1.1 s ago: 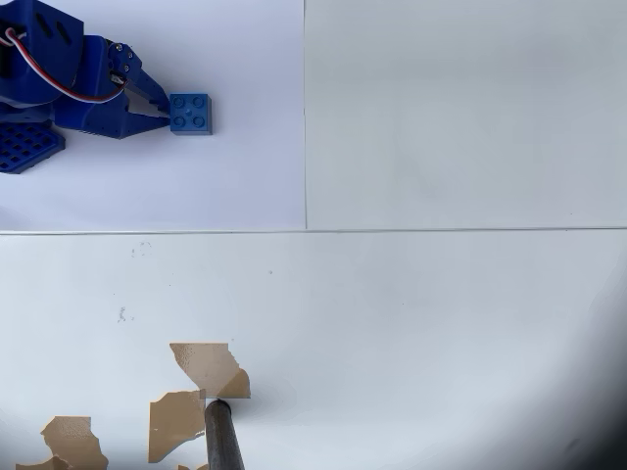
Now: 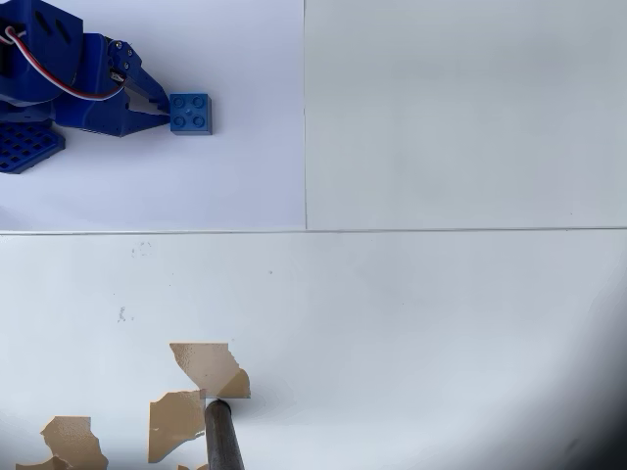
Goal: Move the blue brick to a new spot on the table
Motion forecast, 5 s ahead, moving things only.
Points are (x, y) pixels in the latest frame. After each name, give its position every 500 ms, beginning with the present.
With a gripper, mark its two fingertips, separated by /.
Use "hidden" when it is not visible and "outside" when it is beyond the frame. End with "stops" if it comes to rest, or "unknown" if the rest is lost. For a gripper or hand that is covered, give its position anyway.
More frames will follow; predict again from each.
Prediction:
blue toy brick: (191, 115) (191, 115) (191, 115) (191, 115) (191, 115) (191, 114) (196, 122) (183, 162) (137, 228) (91, 294) (82, 309)
gripper: (170, 116)/(170, 116) (170, 119)/(170, 119) (170, 119)/(170, 119) (155, 100)/(158, 85) (179, 140)/(178, 88) (186, 126)/(182, 75) (191, 137)/(191, 113) (187, 202)/(200, 179) (101, 294)/(123, 283) (64, 300)/(89, 292) (71, 279)/(113, 256)

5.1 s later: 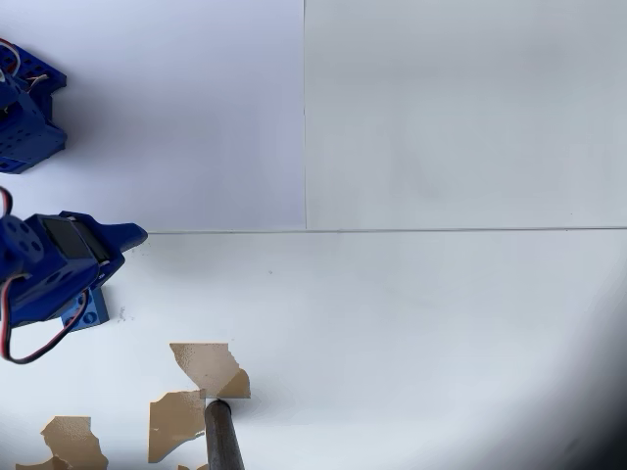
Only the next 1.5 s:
gripper: (101, 267)/(135, 243) (213, 143)/(213, 142) (171, 109)/(171, 109) (164, 123)/(164, 123)

